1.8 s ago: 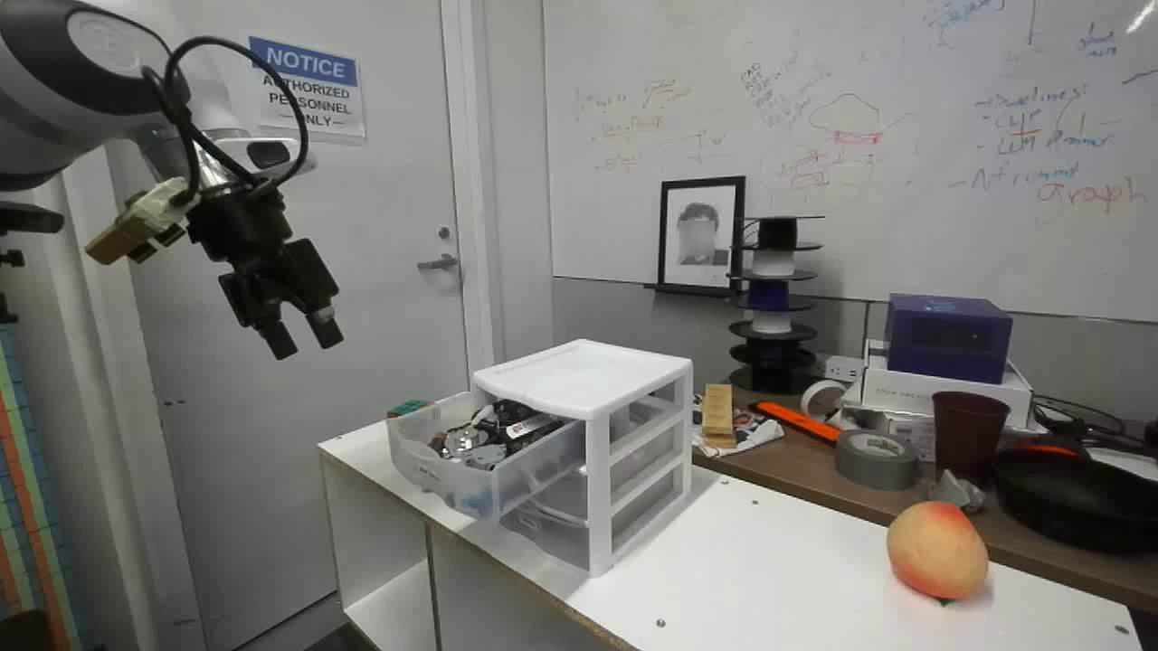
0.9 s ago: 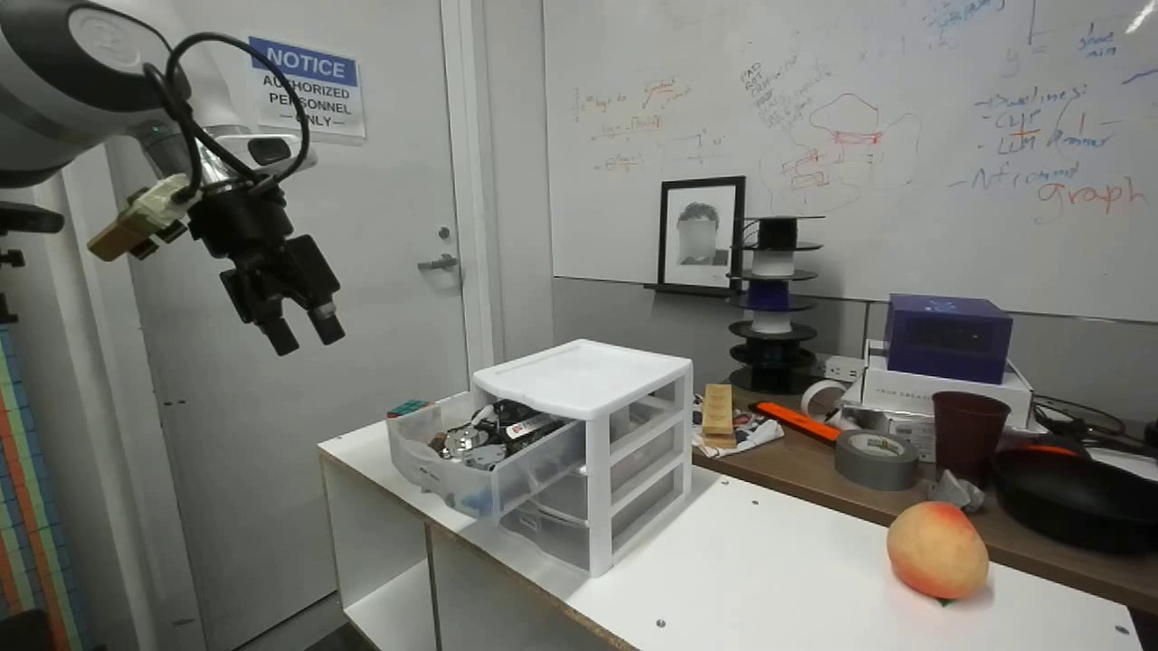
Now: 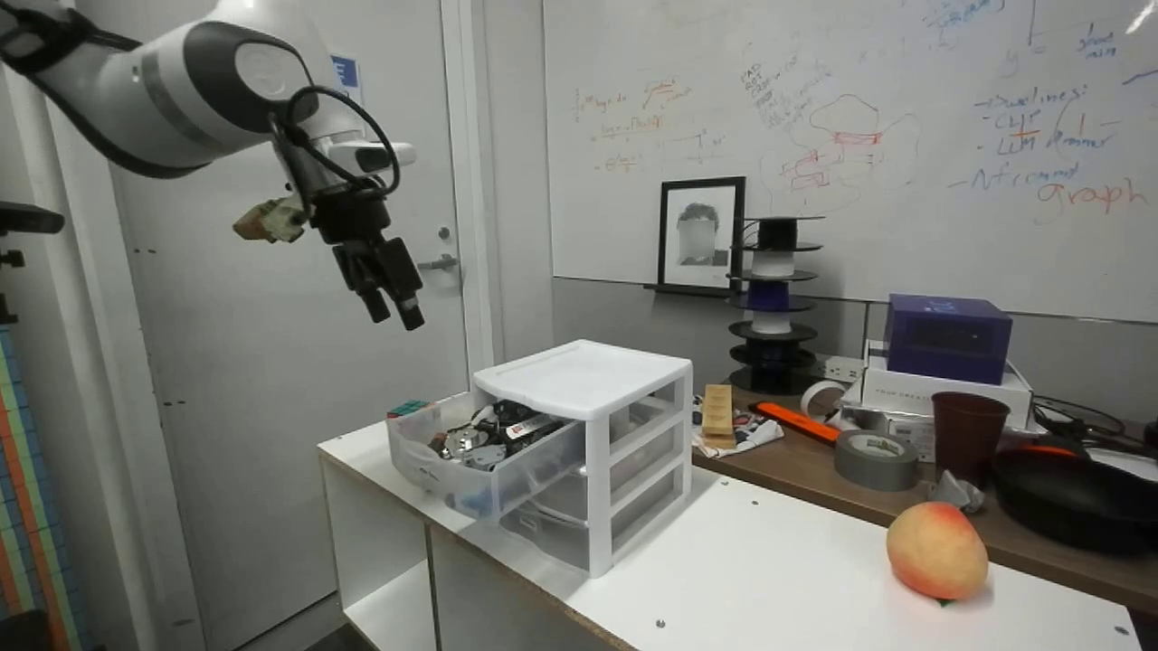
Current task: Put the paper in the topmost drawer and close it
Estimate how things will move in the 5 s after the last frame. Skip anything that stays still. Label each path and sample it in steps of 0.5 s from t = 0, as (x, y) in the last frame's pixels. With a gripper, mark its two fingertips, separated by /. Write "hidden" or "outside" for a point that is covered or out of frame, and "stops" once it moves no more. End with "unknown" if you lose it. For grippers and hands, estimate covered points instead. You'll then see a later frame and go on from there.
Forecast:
crumpled silver wrapper: hidden hidden hidden hidden hidden hidden (451, 405) (435, 370) (383, 325) (357, 276) (393, 249)
gripper: (416, 326)/(384, 321) (473, 351)/(449, 333) (473, 396)/(457, 374) (478, 437)/(465, 413) (481, 443)/(469, 423) (471, 437)/(466, 430) (464, 441)/(461, 439) (451, 381)/(448, 381) (390, 331)/(387, 330) (360, 285)/(360, 285) (405, 252)/(407, 251)

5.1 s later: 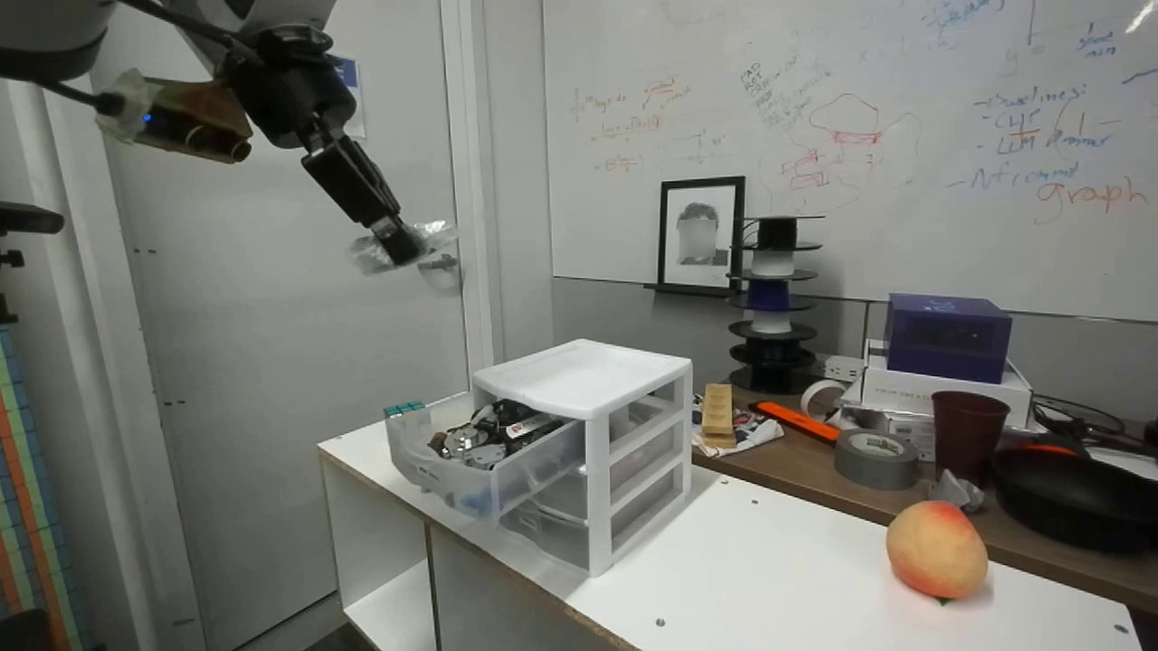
crumpled silver wrapper: (400, 246) (484, 312) (509, 361) (474, 369) (459, 369) (451, 370) (443, 371) (479, 422) (490, 439) stops
gripper: (410, 257)/(412, 256) (496, 322)/(497, 317) (515, 375)/(515, 368) (470, 376)/(470, 369) (443, 392)/(444, 385) (416, 342)/(417, 338) (448, 384)/(449, 379) (495, 379)/(496, 371) (489, 373)/(488, 355) (431, 327)/(416, 321) (413, 297)/(389, 298)

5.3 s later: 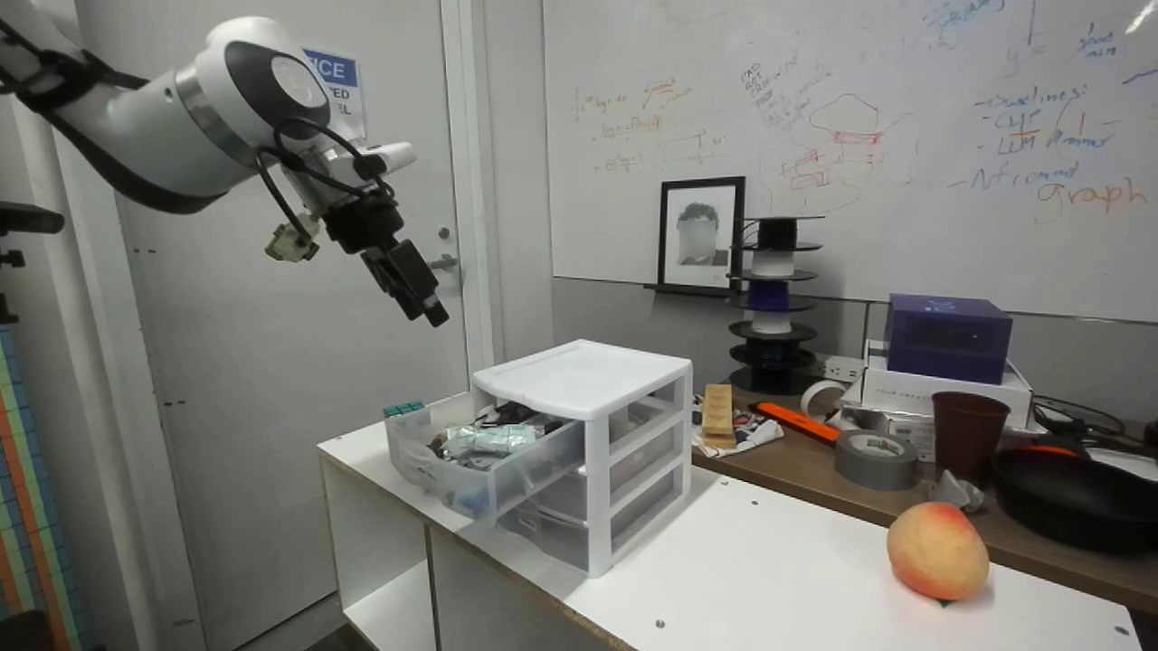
flat white paper packet: hidden hidden hidden hidden hidden hidden hidden hidden hidden (404, 408) (376, 341)
gripper: (442, 323)/(419, 318) (450, 384)/(435, 359) (442, 418)/(436, 389) (454, 450)/(451, 420) (457, 459)/(453, 431) (454, 485)/(449, 457) (461, 492)/(457, 474) (463, 487)/(459, 476) (445, 474)/(440, 466) (415, 417)/(410, 414) (386, 347)/(381, 347)

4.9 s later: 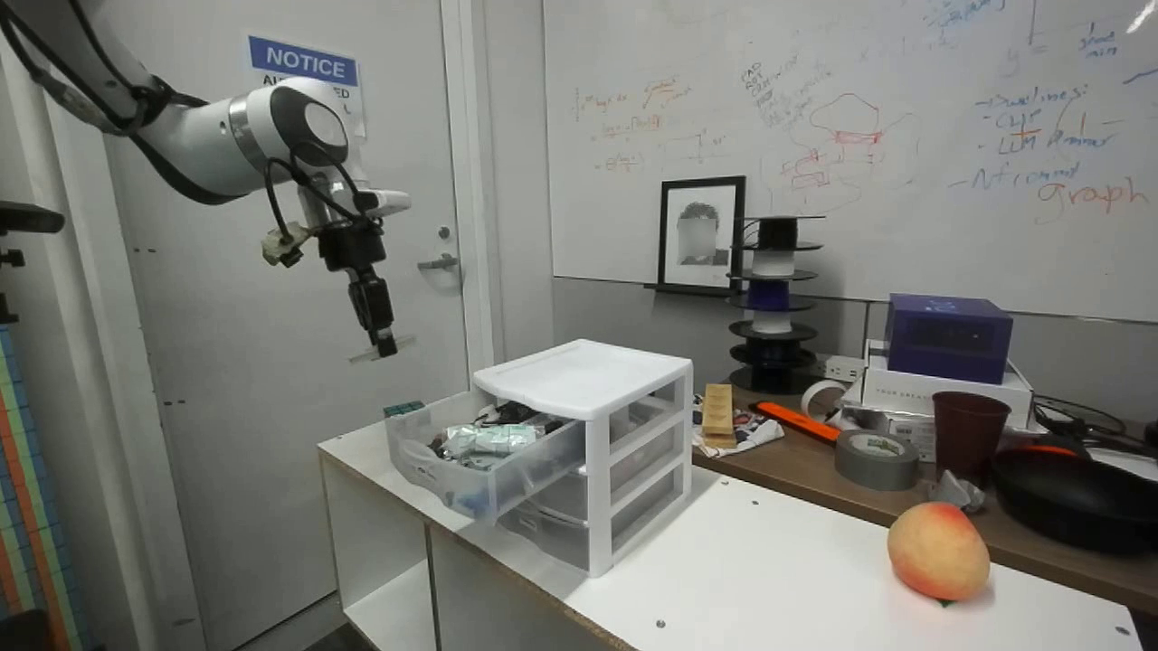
flat white paper packet: (382, 349) (354, 298) (349, 251) (360, 238) (420, 262) (473, 297) (478, 344) (468, 373) (413, 406) (441, 352) (451, 339)
gripper: (392, 356)/(386, 355) (360, 301)/(355, 302) (364, 247)/(362, 250) (367, 236)/(370, 239) (423, 270)/(431, 268) (518, 324)/(519, 313) (507, 381)/(505, 367) (481, 382)/(477, 371) (425, 416)/(422, 405) (452, 355)/(449, 344) (463, 348)/(460, 337)

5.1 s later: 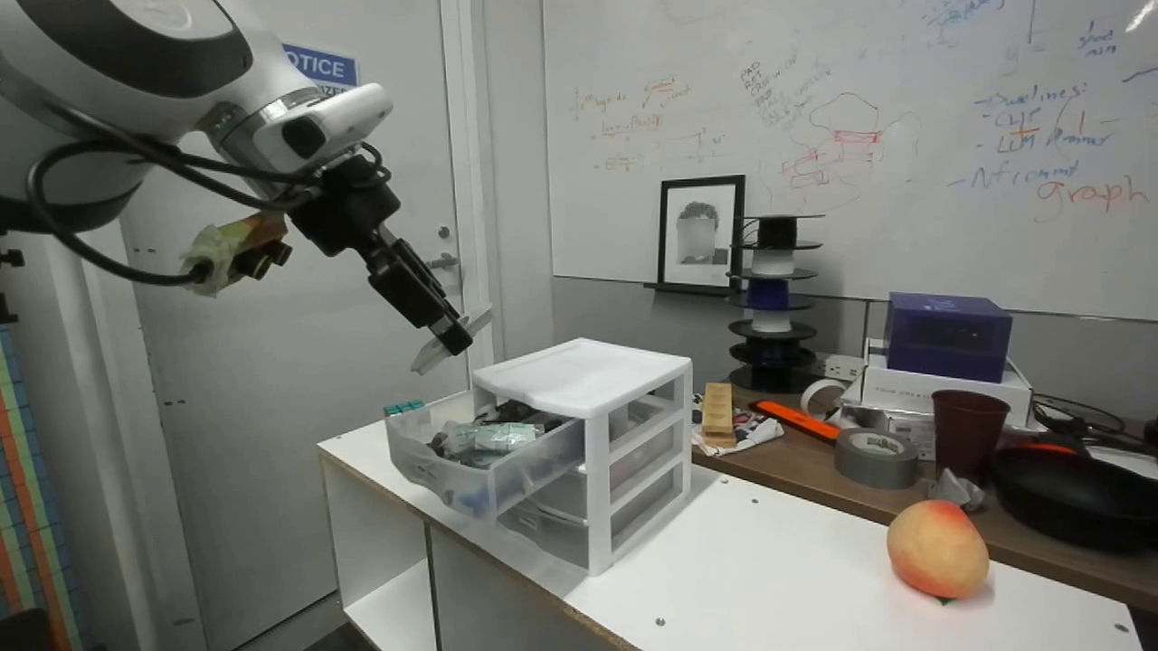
crumpled silver wrapper: (490, 438) (488, 438) (487, 438) (487, 438) (487, 438) (487, 438) (487, 438) (497, 433) (514, 426) (528, 420) hidden
flat white paper packet: (452, 338) (490, 406) (512, 447) (512, 447) (512, 447) (512, 447) (512, 447) (521, 444) (536, 441) (550, 437) (560, 434)
translucent plastic drawer: (499, 448) (499, 448) (499, 448) (499, 448) (499, 448) (499, 448) (499, 448) (511, 443) (531, 435) (549, 427) (559, 422)
gripper: (463, 348)/(460, 337) (477, 380)/(470, 361) (478, 378)/(469, 354) (425, 366)/(418, 349) (335, 375)/(330, 361) (297, 390)/(290, 380) (296, 443)/(300, 426) (348, 540)/(356, 512) (469, 480)/(468, 475) (511, 461)/(510, 460) (567, 448)/(567, 447)

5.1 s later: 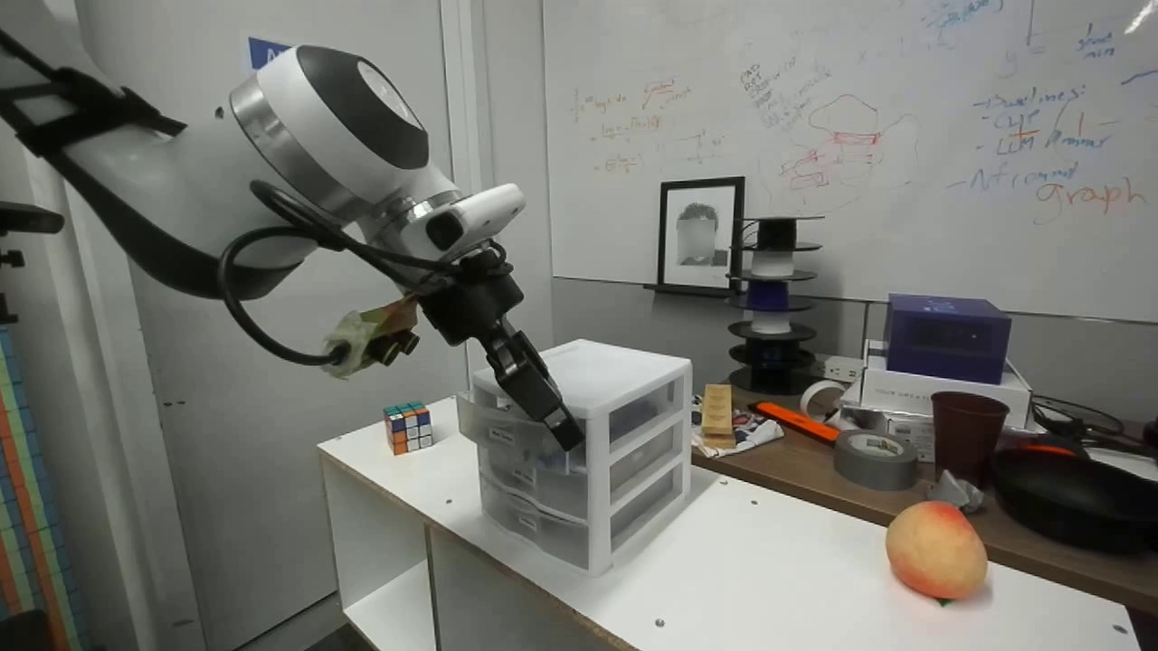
gripper: (574, 443)/(573, 442) (588, 420)/(588, 420) (539, 375)/(539, 375) (402, 345)/(402, 345) (354, 367)/(354, 367) (313, 389)/(313, 389) (311, 397)/(311, 397) (347, 444)/(347, 443) (423, 458)/(422, 457) (454, 478)/(453, 478) (495, 449)/(494, 448)

